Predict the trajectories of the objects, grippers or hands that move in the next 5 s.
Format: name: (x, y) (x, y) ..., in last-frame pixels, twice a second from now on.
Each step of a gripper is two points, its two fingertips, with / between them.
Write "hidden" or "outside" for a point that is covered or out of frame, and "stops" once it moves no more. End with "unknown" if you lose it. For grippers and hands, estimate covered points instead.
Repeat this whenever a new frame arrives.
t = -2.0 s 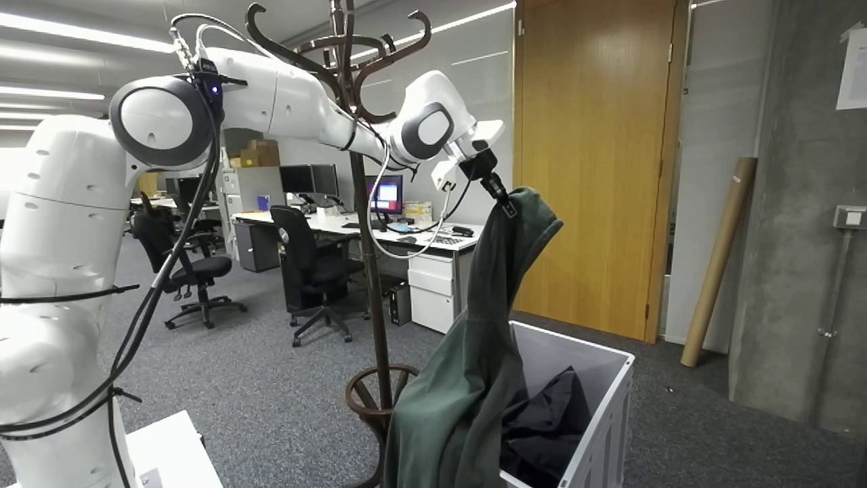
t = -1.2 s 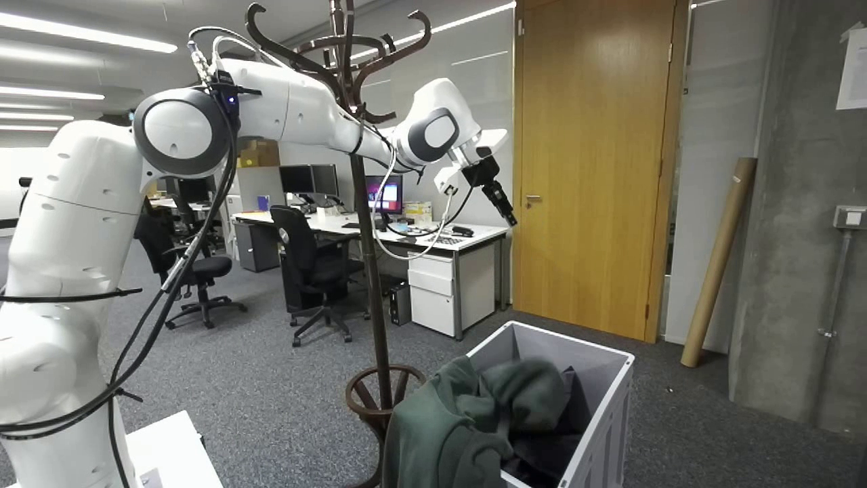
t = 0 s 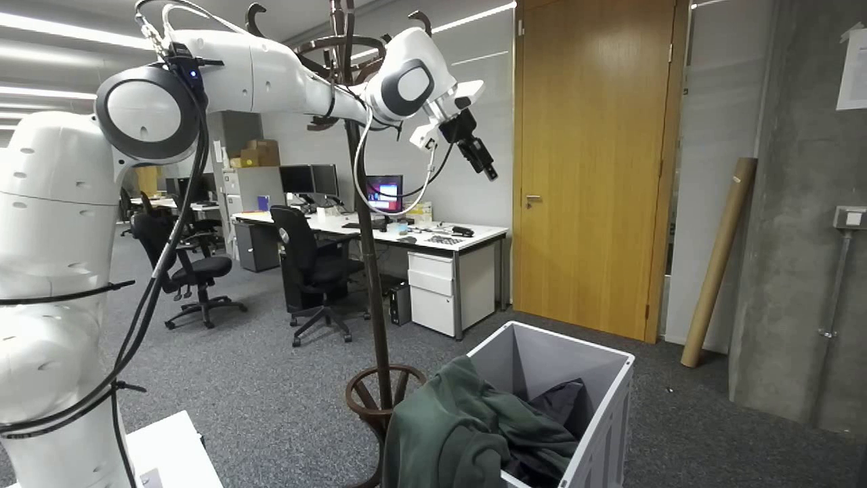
gripper: (496, 179)/(482, 172) (490, 172)/(476, 168) (484, 167)/(464, 168) (454, 172)/(431, 174) (455, 176)/(432, 178) (454, 185)/(432, 186) (454, 221)/(431, 221) (441, 271)/(416, 265) (437, 303)/(406, 293) (437, 303)/(405, 293) (430, 328)/(398, 317)

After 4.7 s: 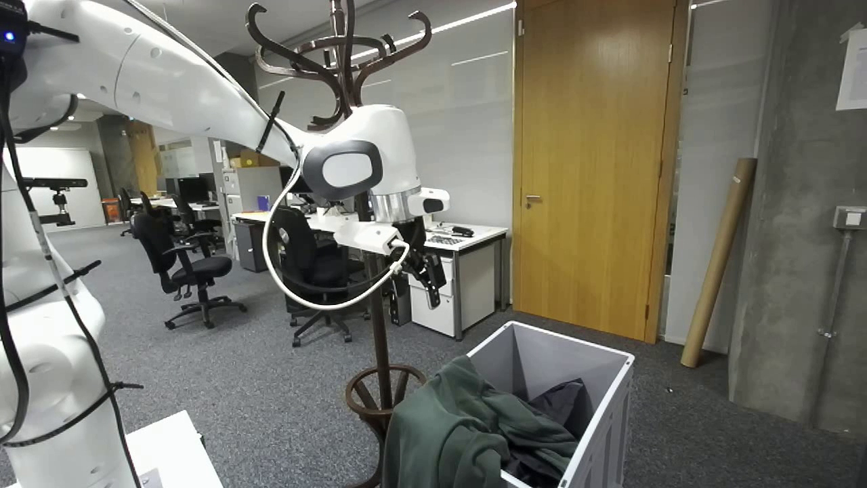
gripper: (436, 306)/(404, 296) (422, 357)/(389, 344) (417, 397)/(383, 379) (422, 407)/(387, 391) (431, 404)/(397, 391) (427, 421)/(393, 409) (430, 436)/(397, 420) (432, 442)/(399, 426) (434, 442)/(401, 427) (443, 441)/(410, 426) (447, 440)/(420, 427)

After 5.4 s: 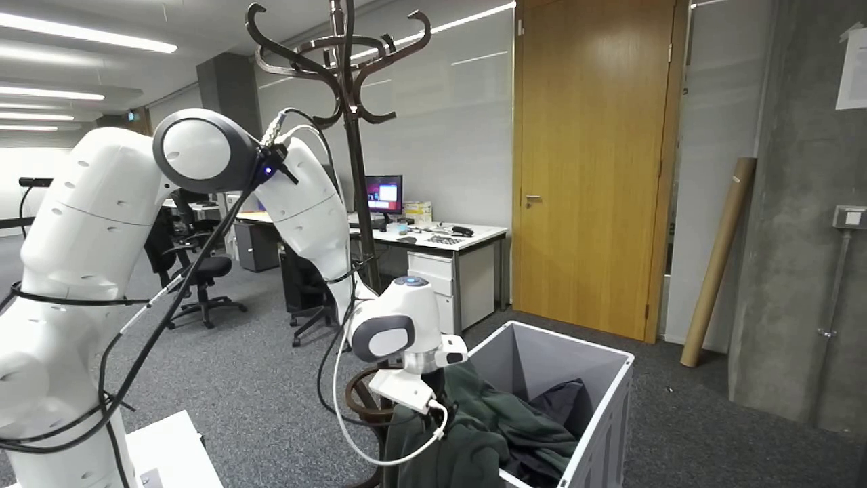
green hoodie: (467, 436) (469, 435) (469, 431) (466, 423) (470, 409) (473, 413) (472, 436) stops
gripper: (444, 437)/(430, 431) (442, 428)/(437, 426) (455, 387)/(451, 386) (472, 340)/(468, 339) (488, 307)/(484, 305) (506, 314)/(501, 310) (515, 336)/(497, 326) (481, 371)/(457, 360) (442, 398)/(419, 384) (430, 424)/(406, 406) (441, 447)/(411, 429)

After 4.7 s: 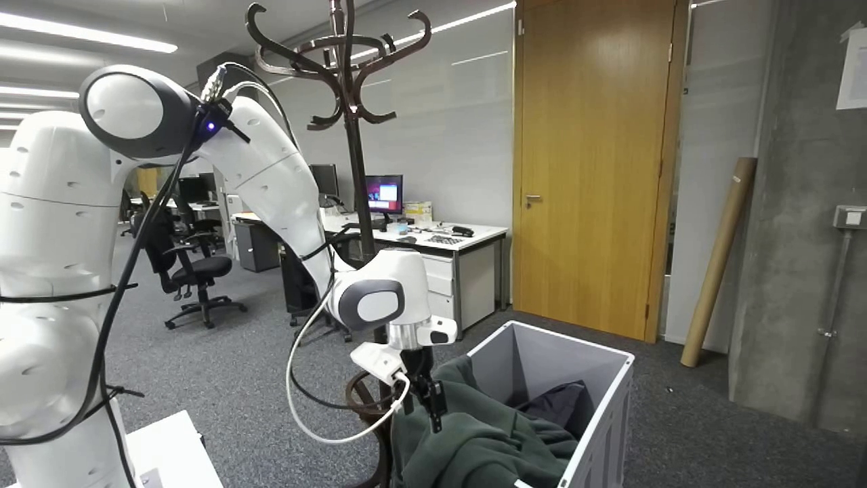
green hoodie: (471, 439) (471, 439) (471, 439) (471, 439) (473, 439) (473, 437) (470, 428) (474, 413) (478, 409) (469, 428) (469, 434)
gripper: (437, 431)/(411, 413) (441, 450)/(409, 433) (443, 451)/(410, 437) (451, 449)/(421, 437) (449, 450)/(436, 445) (449, 437)/(443, 435) (471, 376)/(467, 375) (493, 335)/(489, 334) (522, 327)/(520, 325) (529, 337)/(520, 330) (516, 342)/(496, 330)

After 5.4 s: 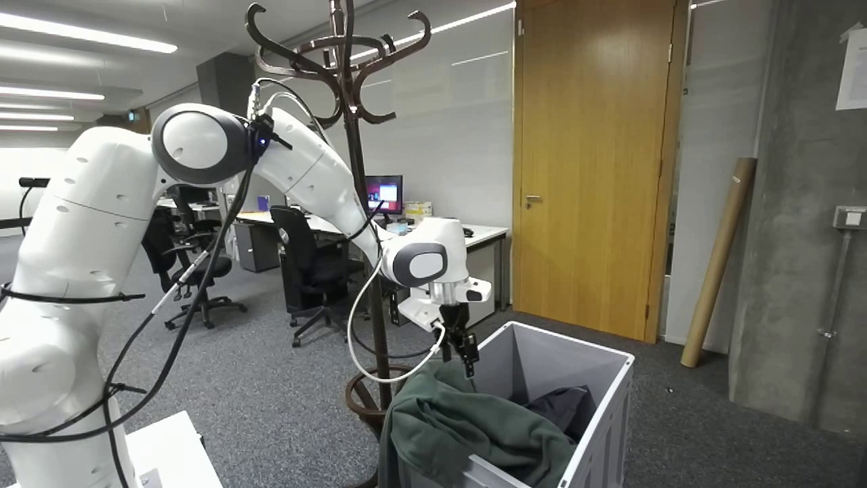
green hoodie: (469, 434) (469, 434) (469, 434) (469, 434) (469, 434) (469, 434) (468, 433) (467, 431) (467, 428) (476, 412) (483, 424)
gripper: (471, 376)/(450, 361) (403, 393)/(388, 374) (383, 408)/(374, 386) (396, 412)/(385, 390) (405, 412)/(391, 393) (414, 414)/(399, 401) (406, 407)/(402, 404) (416, 401)/(414, 400) (448, 369)/(447, 368) (486, 328)/(485, 326) (507, 313)/(506, 312)

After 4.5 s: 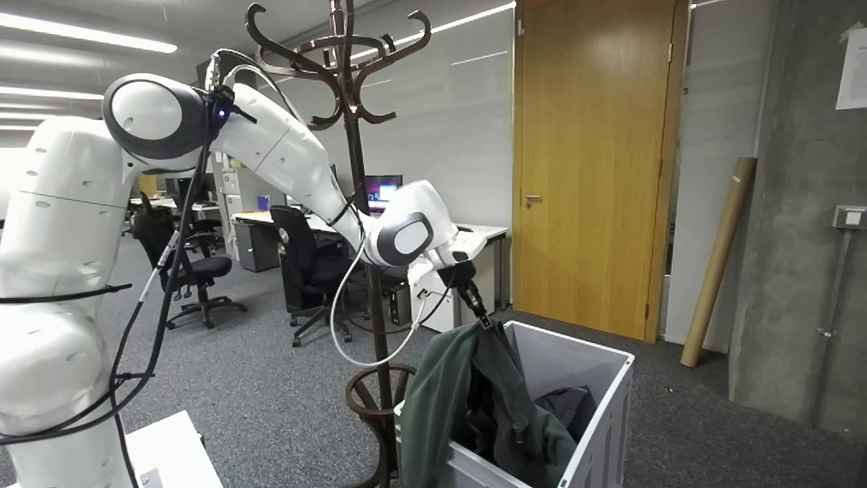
green hoodie: (477, 411) (483, 425) (490, 439) (494, 449) stops
gripper: (489, 326)/(487, 324) (508, 313)/(507, 311) (506, 317)/(500, 308) (456, 366)/(444, 350) (435, 396)/(420, 382) (435, 417)/(408, 413) (441, 412)/(406, 417) (450, 415)/(411, 426) (456, 416)/(423, 436) (451, 426)/(437, 437) (445, 432)/(440, 436)

